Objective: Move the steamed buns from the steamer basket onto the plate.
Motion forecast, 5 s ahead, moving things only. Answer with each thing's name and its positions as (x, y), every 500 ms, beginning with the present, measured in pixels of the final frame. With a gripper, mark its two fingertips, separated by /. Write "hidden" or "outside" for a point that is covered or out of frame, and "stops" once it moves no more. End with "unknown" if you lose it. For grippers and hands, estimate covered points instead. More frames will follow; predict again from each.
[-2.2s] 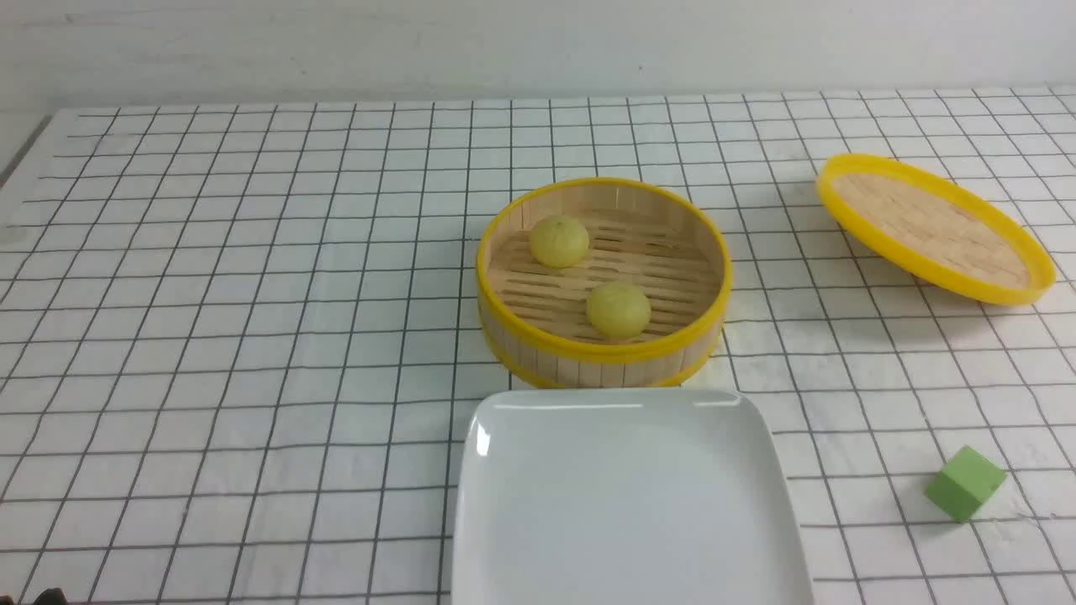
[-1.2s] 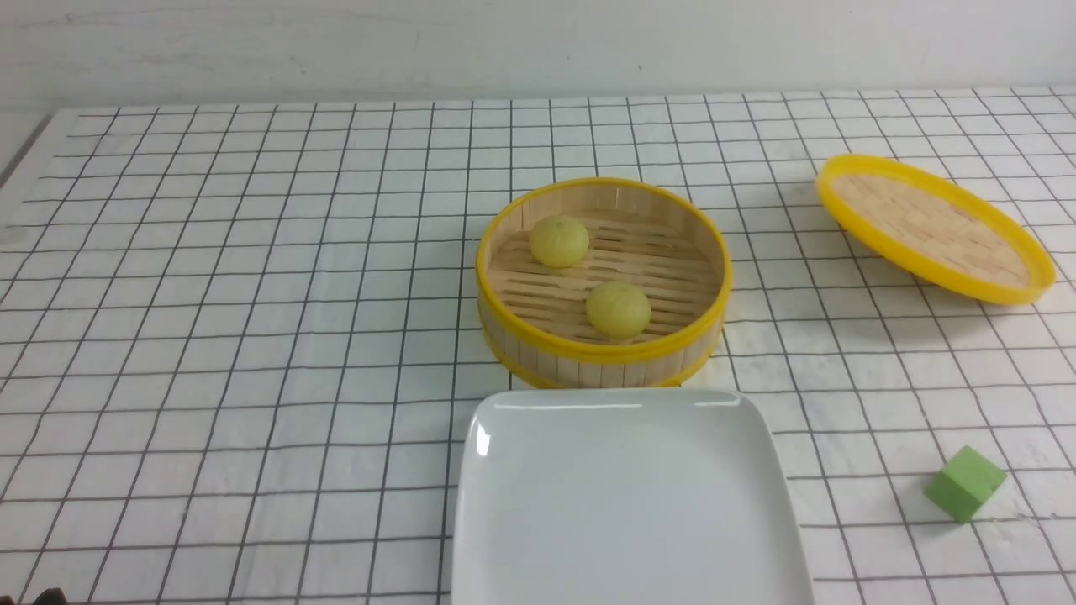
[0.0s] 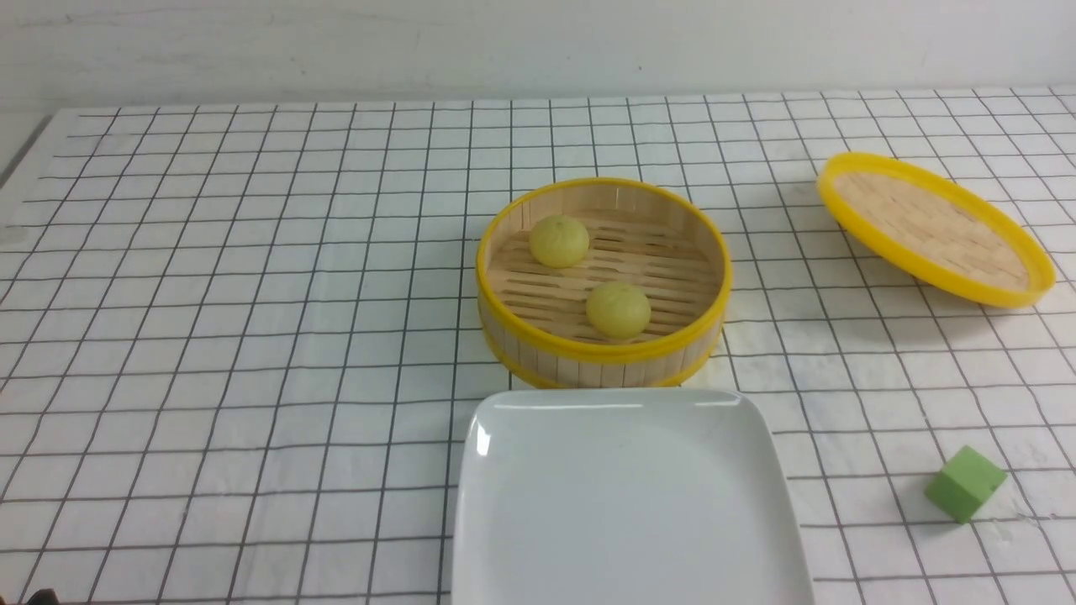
yellow steamed bun: (617, 309) (617, 309) (617, 309) (617, 309) (617, 309) (617, 309) (617, 309) (619, 309) (627, 309) (658, 275) (678, 320)
robot's left gripper: outside (1, 603)/(47, 595) (22, 528)/(27, 504) outside/(1, 433) (100, 300)/(145, 304) (170, 257)/(211, 267) (171, 263)/(212, 274) (174, 275)/(214, 287) (176, 282)/(216, 294) (172, 298)/(211, 311) (161, 277)/(202, 290)
robot's right gripper: outside outside outside (1049, 227)/(1068, 210) (848, 181)/(861, 167) (643, 255)/(655, 240) (619, 291)/(637, 268) (607, 311)/(617, 298) (632, 303)/(633, 303) (651, 217)/(651, 216) (674, 264)/(674, 263)

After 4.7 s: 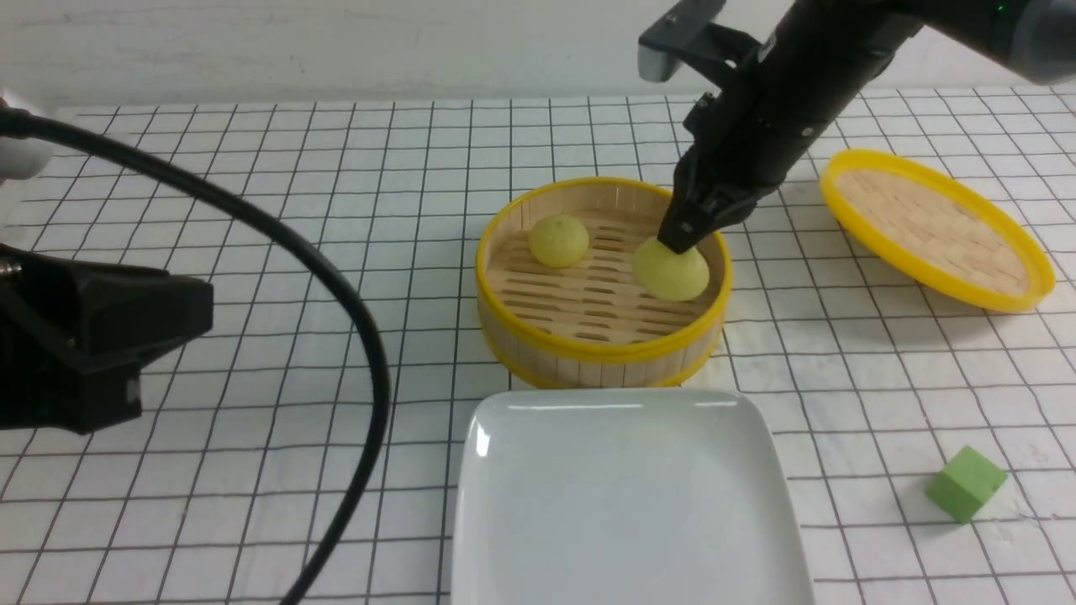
yellow steamed bun: (671, 267) (683, 355) (708, 404) (721, 429) (719, 444) (711, 465) stops
robot's left gripper: (167, 290)/(207, 303) (161, 276)/(201, 289) (159, 278)/(200, 290) (159, 278)/(199, 291) (158, 278)/(199, 291) (158, 278)/(199, 291) (157, 277)/(198, 290) (157, 223)/(198, 231) (301, 173)/(331, 179) (358, 136)/(385, 147) (407, 120)/(444, 135)
robot's right gripper: (670, 242)/(671, 242) (675, 331)/(676, 330) (700, 406)/(700, 406) (714, 403)/(714, 402) (710, 427)/(711, 426) (703, 438)/(719, 415) (670, 263)/(701, 228) outside outside outside outside

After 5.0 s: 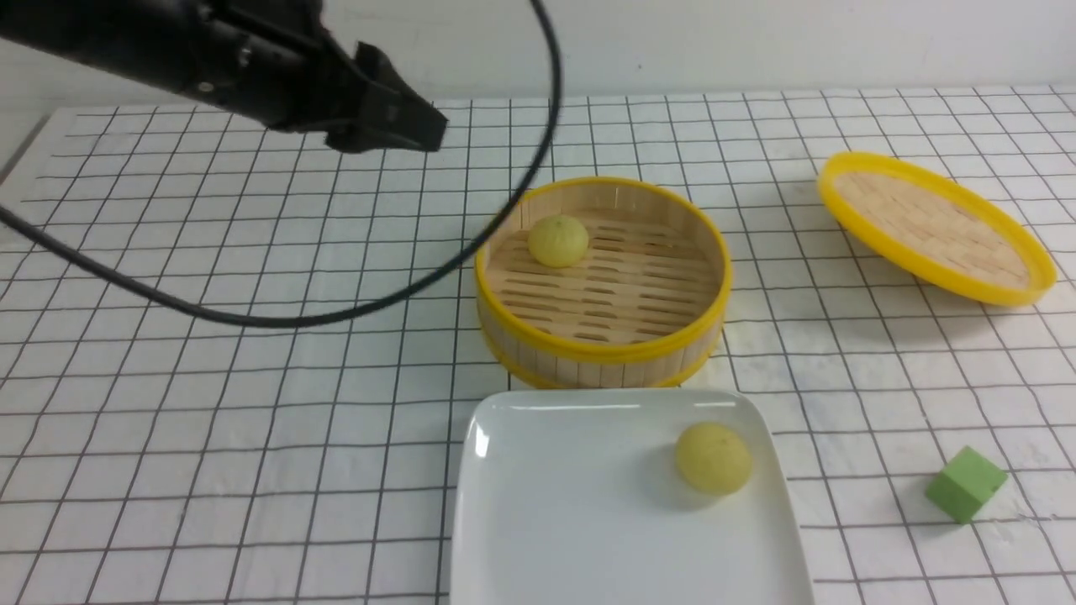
yellow steamed bun: (560, 240) (560, 240) (560, 240) (560, 240) (551, 194) (542, 148) (536, 200) (558, 309) (581, 418) (581, 457) (578, 474)
robot's left gripper: (407, 120)/(444, 135) (458, 188)/(494, 209) (535, 167)/(572, 184) (539, 223)/(574, 238) (552, 230)/(557, 233) (540, 134)/(542, 135) (532, 162)/(535, 163) (596, 407)/(599, 408) (582, 422)/(585, 424) (583, 456)/(589, 461) (572, 383)/(636, 425)

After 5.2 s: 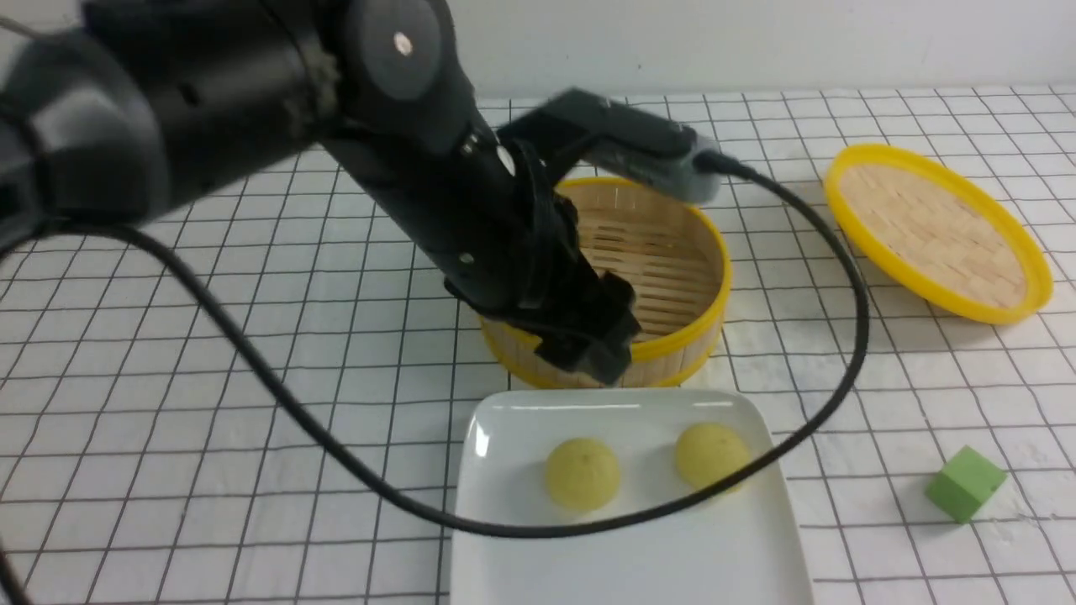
robot's left gripper: (552, 327)/(618, 372) outside outside outside outside outside outside outside/(13, 142) outside/(109, 159) outside/(48, 473) outside

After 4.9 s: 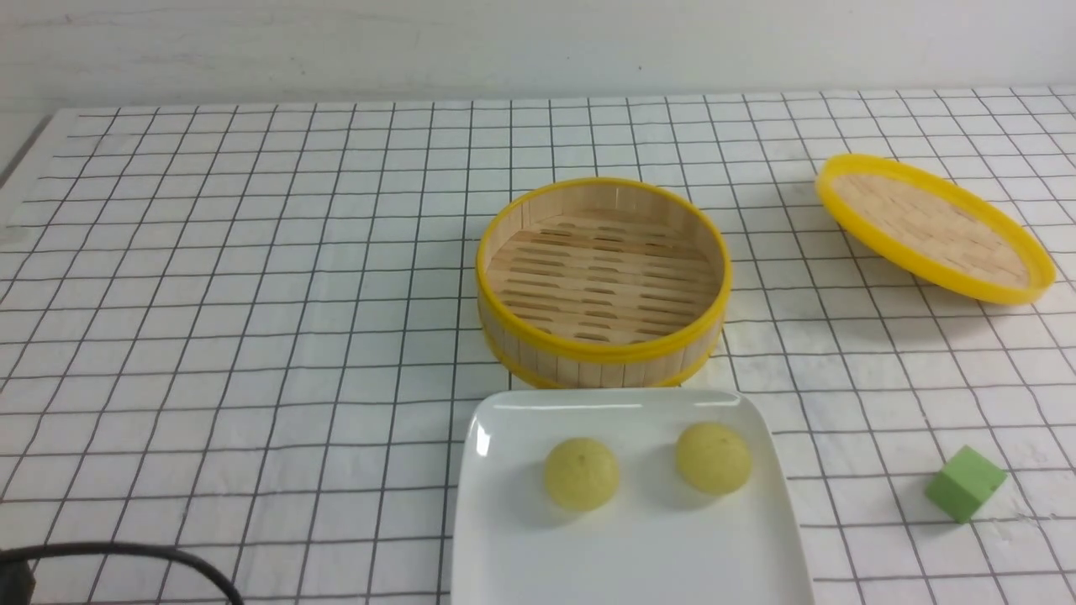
robot's left gripper: outside/(7, 574) outside outside outside outside outside outside outside outside outside outside

